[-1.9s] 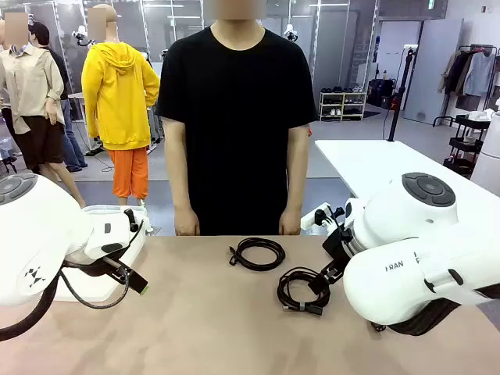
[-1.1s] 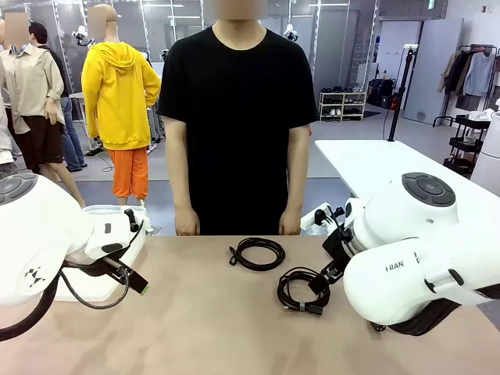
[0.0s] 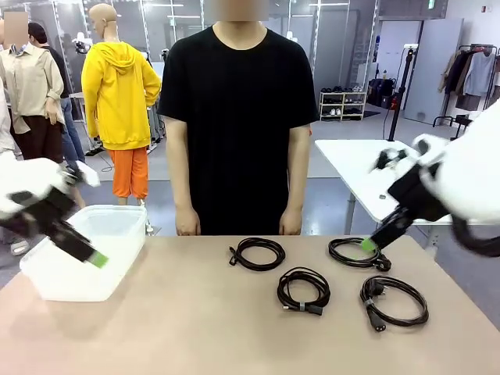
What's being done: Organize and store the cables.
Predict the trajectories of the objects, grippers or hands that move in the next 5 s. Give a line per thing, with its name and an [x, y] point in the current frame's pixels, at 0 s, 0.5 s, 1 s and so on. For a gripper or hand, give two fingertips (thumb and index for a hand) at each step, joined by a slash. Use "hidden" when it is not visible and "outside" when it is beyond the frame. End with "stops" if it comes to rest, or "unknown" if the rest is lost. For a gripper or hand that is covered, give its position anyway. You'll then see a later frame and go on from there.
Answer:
coiled black power cable: [360, 253] [360, 253] [360, 253] [360, 253] [352, 249] [341, 244] [321, 233] [276, 205] [282, 187] [302, 180] [322, 173]
hand on the left: [199, 234]/[194, 238] [200, 234]/[194, 238] [204, 233]/[198, 237] [216, 233]/[210, 237] [217, 233]/[212, 237] [215, 233]/[210, 237] [213, 232]/[208, 237] [248, 221]/[245, 228] [301, 182]/[305, 192] [331, 184]/[336, 190] [362, 186]/[367, 188]
hand on the right: [281, 233]/[287, 237] [282, 232]/[287, 237] [285, 232]/[290, 237] [298, 231]/[303, 235] [313, 232]/[321, 235] [326, 234]/[340, 237] [326, 229]/[340, 233] [284, 203]/[291, 207] [293, 180]/[298, 185] [308, 172]/[314, 178] [324, 165]/[329, 171]
robot's left gripper: [105, 266]/[89, 248] outside/[0, 227] outside outside stops
robot's right gripper: [384, 226]/[364, 247] [465, 206]/[454, 227] outside outside stops

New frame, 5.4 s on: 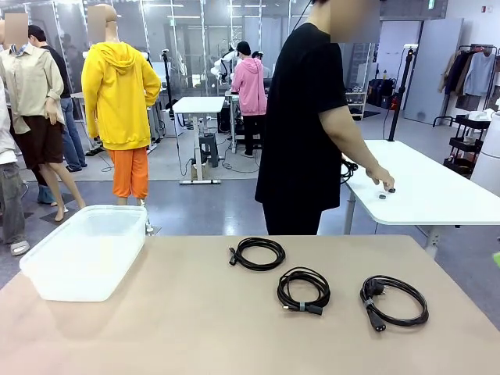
black power cable with grey strap: [395, 302] [395, 302] [395, 302] [395, 302] [395, 302] [395, 302] [395, 302] [395, 302] [400, 302] [409, 293] [412, 288]
coiled black power cable: [337, 168] [353, 166] [357, 166] [321, 173] [284, 173] [255, 176] [265, 172] [286, 171] [286, 165] [275, 162] [258, 167]
small grey cable tie: [392, 190] [381, 168] [373, 150] hidden [282, 167] [256, 168] [264, 163] [279, 161] [276, 154] [274, 150] [260, 153]
hand on the left: [386, 187]/[392, 187] [378, 165]/[380, 168] [365, 148]/[363, 155] [330, 155]/[333, 161] [287, 157]/[293, 162] [255, 163]/[255, 170] [264, 159]/[262, 167] [280, 153]/[277, 163] [277, 149]/[279, 161] [272, 146]/[277, 158] [258, 150]/[255, 158]
hand on the right: [336, 159]/[342, 166] [352, 151]/[358, 157] [360, 146]/[365, 152] [330, 152]/[337, 159] [291, 158]/[298, 166] [260, 162]/[267, 172] [270, 158]/[274, 168] [291, 150]/[291, 162] [289, 143]/[291, 154] [280, 144]/[282, 154] [264, 150]/[265, 158]
robot's right gripper: outside/[498, 262] [457, 237]/[443, 247] [423, 252]/[395, 255] [408, 272]/[374, 273] [399, 295]/[362, 296] [396, 298]/[360, 300] [392, 305]/[358, 305] [377, 307]/[368, 307] [375, 306]/[369, 306] [384, 295]/[377, 295] [387, 285]/[380, 285]

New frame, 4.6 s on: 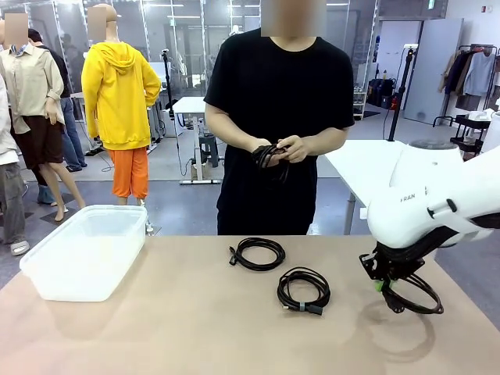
black power cable with grey strap: [411, 290] [412, 288] [412, 288] [348, 274] [305, 287] [262, 299] [227, 309] stops
coiled black power cable: [272, 162] [255, 168] [243, 172] [240, 169] [243, 167] [246, 165] [249, 164] stops
small grey cable tie: [273, 149] [256, 154] [248, 157] [250, 155] [250, 153] [251, 152] [251, 151] hidden hidden [256, 144] [253, 144]
hand on the left: [271, 145]/[277, 157] [255, 151]/[250, 159] [246, 155]/[239, 160] [245, 148]/[250, 155] [247, 146]/[251, 153] [248, 145]/[252, 151] [249, 142]/[252, 149] [249, 140]/[253, 146] [249, 139]/[254, 143] [252, 146]/[256, 143] [251, 142]/[253, 148]
hand on the right: [278, 145]/[280, 155] [261, 151]/[262, 159] [251, 153]/[249, 164] [254, 154]/[249, 166] [254, 151]/[249, 163] [254, 148]/[249, 159] [255, 145]/[250, 155] [259, 141]/[256, 150] [261, 138]/[261, 146] [258, 139]/[259, 146] [255, 140]/[254, 146]
robot's right gripper: [386, 290]/[379, 290] [387, 286]/[380, 286] [386, 286]/[379, 286] [330, 272]/[323, 273] [247, 273]/[239, 274] [210, 301]/[203, 302] [211, 309]/[185, 314] [213, 296]/[181, 300] [245, 271]/[208, 275] [314, 255]/[282, 263] [383, 237]/[365, 247]

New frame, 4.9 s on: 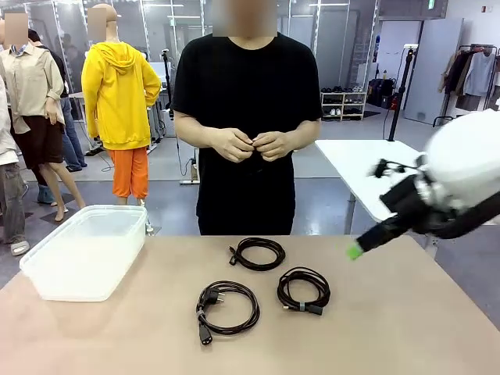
coiled black power cable: [252, 163] [252, 163] [252, 162] [253, 161] [248, 160] [238, 161] [232, 163] [241, 174] [250, 185] [277, 192] [308, 200]
small grey cable tie: [253, 144] [253, 145] [254, 146] [254, 148] [246, 153] [234, 159] [225, 167] [232, 177] [240, 188] [265, 192] [294, 195]
hand on the left: [251, 142]/[253, 148] [250, 143]/[253, 148] [250, 144]/[253, 148] [251, 145]/[253, 151] [244, 150]/[246, 157] [230, 158]/[234, 164] [222, 165]/[226, 172] [232, 175]/[232, 183] [242, 185]/[238, 195] [268, 189]/[260, 200] [297, 192]/[287, 203]
hand on the right: [255, 140]/[254, 145] [255, 141]/[255, 148] [255, 142]/[256, 150] [255, 144]/[255, 152] [254, 151]/[251, 159] [251, 160]/[246, 170] [250, 169]/[243, 180] [260, 179]/[253, 187] [270, 189]/[264, 194] [297, 198]/[289, 200] [328, 208]/[318, 207]
robot's left gripper: outside outside outside outside outside outside [14, 277]/[13, 261] [97, 301]/[88, 282] [103, 299]/[95, 279] [157, 309]/[132, 293] [218, 288]/[181, 288]
robot's right gripper: [372, 243]/[350, 252] [402, 229]/[393, 241] [403, 229]/[392, 242] [456, 230]/[455, 252] [482, 240]/[487, 269] [489, 240]/[495, 269] stops

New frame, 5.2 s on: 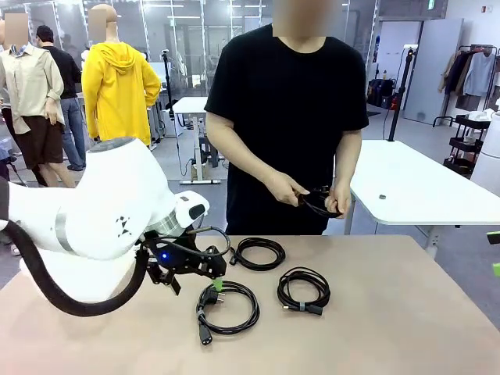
black power cable with grey strap: [227, 310] [227, 310] [227, 310] [227, 310] [227, 310] [225, 306] [217, 291] [207, 273] [190, 256] [147, 241] [103, 225]
coiled black power cable: [320, 202] [363, 241] [377, 269] [390, 298] [393, 303] stops
thin coiled black cable: [258, 254] [258, 254] [258, 254] [258, 254] [258, 254] [258, 254] [258, 254] [258, 254] [258, 253] [260, 249] [261, 244]
small grey cable tie: [306, 196] [356, 236] [368, 258] [379, 281] [381, 285] stops
hand on the left: [309, 193]/[298, 205] [268, 222]/[264, 230] [251, 222]/[246, 229] [233, 221]/[229, 229] [237, 230]/[232, 238] [203, 229]/[198, 237] [214, 229]/[209, 236] [240, 230]/[235, 236] [261, 232]/[255, 238] [259, 236]/[253, 244] [257, 240]/[251, 250]
hand on the right: [341, 212]/[330, 209] [384, 247]/[388, 254] [364, 244]/[370, 250] [345, 240]/[352, 247] [323, 229]/[328, 233] [301, 215]/[303, 220] [309, 217]/[311, 222] [324, 223]/[326, 229] [335, 227]/[337, 233] [327, 224]/[329, 231] [320, 222]/[320, 228]
robot's left gripper: [219, 286]/[181, 290] [209, 296]/[171, 305] [218, 306]/[181, 315] [213, 318]/[190, 323] [208, 317]/[192, 320] [201, 314]/[197, 314] [191, 266]/[185, 267] [179, 255]/[172, 255] [178, 256]/[172, 257] [148, 220]/[142, 219] [63, 196]/[57, 196]

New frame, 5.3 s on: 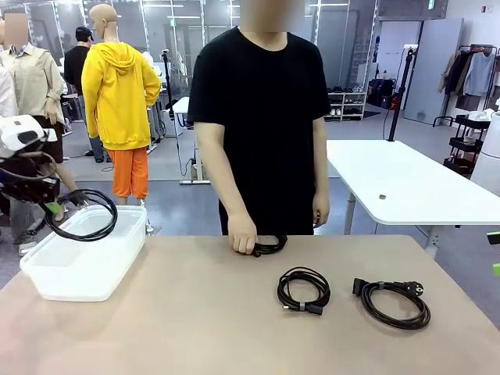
black power cable with grey strap: [77, 216] [94, 234] [94, 249] [94, 259] stops
thin coiled black cable: [262, 241] [267, 209] [284, 186] [311, 168] [346, 146] [363, 135] [366, 137] [371, 140] [377, 143] [381, 147] [380, 151]
small grey cable tie: [382, 197] [382, 197] [382, 197] [382, 197] [382, 197] [382, 197] [382, 197] [382, 197] [382, 197] [378, 192] [371, 182]
hand on the left: [255, 243]/[249, 253] [270, 210]/[267, 220] [291, 185]/[291, 195] [322, 168]/[319, 176] [358, 148]/[353, 155] [375, 135]/[376, 142] [377, 139]/[380, 144] [377, 158]/[381, 162] [377, 181]/[383, 184] [375, 189]/[380, 193] [370, 175]/[373, 184]
hand on the right: [315, 220]/[316, 227] [300, 186]/[302, 196] [306, 177]/[306, 186] [325, 168]/[324, 175] [358, 144]/[360, 151] [375, 133]/[378, 140] [379, 135]/[383, 141] [380, 138]/[386, 140] [380, 141]/[390, 138] [380, 144]/[393, 139] [380, 146]/[395, 142]
robot's left gripper: [55, 210]/[49, 210] [74, 234]/[68, 234] [77, 247]/[62, 248] [82, 243]/[60, 245] [88, 240]/[55, 242] [88, 242]/[55, 244] [87, 232]/[55, 233] [56, 237]/[34, 229] [5, 258]/[0, 242] outside/[3, 250] outside

